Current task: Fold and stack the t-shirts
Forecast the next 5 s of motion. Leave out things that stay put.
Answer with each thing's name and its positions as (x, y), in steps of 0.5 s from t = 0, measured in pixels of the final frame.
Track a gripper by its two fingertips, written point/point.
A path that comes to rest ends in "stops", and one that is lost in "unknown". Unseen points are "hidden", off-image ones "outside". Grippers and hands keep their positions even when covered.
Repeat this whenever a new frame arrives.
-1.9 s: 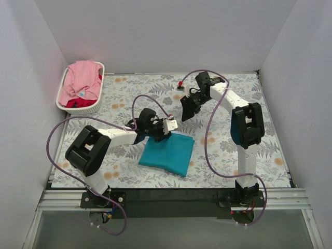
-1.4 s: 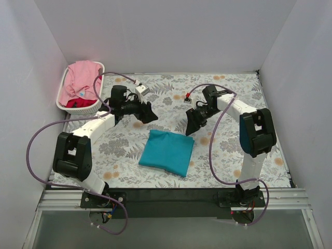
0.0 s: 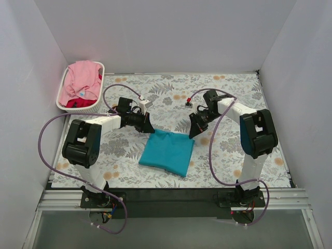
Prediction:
folded teal t-shirt: (168, 153) (170, 146) (173, 138) (173, 136) (173, 136) (173, 136) (173, 136) (173, 137) (173, 138) (175, 134) (175, 132)
robot's left gripper: (157, 132)/(157, 132) (158, 129)/(158, 129) (157, 121)/(159, 119) (158, 117)/(163, 110) (169, 147)/(174, 136) (164, 152)/(169, 140) (164, 144)/(168, 133) (162, 152)/(166, 141) (165, 133)/(168, 124) (165, 125)/(167, 115) (150, 98)/(154, 88)
robot's right gripper: (190, 137)/(190, 137) (195, 140)/(195, 140) (194, 123)/(196, 122) (182, 117)/(190, 113) (174, 148)/(180, 151) (178, 147)/(184, 152) (176, 146)/(180, 145) (179, 157)/(184, 159) (175, 127)/(178, 123) (181, 123)/(186, 124) (187, 102)/(200, 99)

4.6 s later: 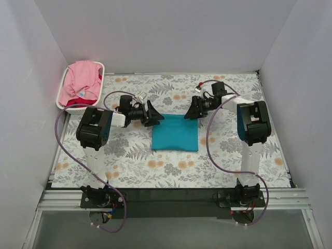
folded teal t-shirt: (175, 132) (175, 132) (175, 132) (188, 126) (222, 121) (231, 121) (234, 122) (237, 119) (237, 111) (238, 102) (240, 95)
robot's left gripper: (162, 122)/(164, 112) (141, 90)/(147, 82) (132, 107)/(140, 99) (132, 110)/(140, 102) (132, 111)/(140, 103) (133, 110)/(141, 102) (133, 110)/(140, 101) (131, 110)/(139, 101) (130, 111)/(137, 100) (129, 111)/(136, 100) (129, 114)/(137, 101)
robot's right gripper: (184, 117)/(190, 118) (173, 104)/(188, 98) (170, 132)/(185, 126) (183, 131)/(198, 126) (221, 126)/(234, 121) (234, 126)/(247, 120) (240, 121)/(257, 118) (226, 148)/(243, 146) (225, 131)/(242, 132) (227, 117)/(242, 118) (229, 109)/(244, 110)

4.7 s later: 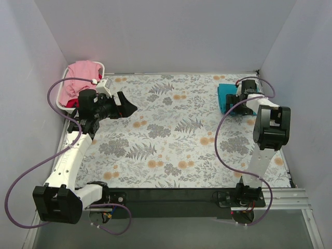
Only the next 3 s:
folded teal t-shirt: (238, 99) (240, 93) (241, 90) (241, 87) stops
robot's right gripper: (228, 114)/(243, 114) (229, 106)/(244, 108) (229, 103)/(245, 103) (232, 101)/(247, 100) (230, 99)/(245, 98) (231, 101)/(246, 99) (232, 104)/(249, 101)

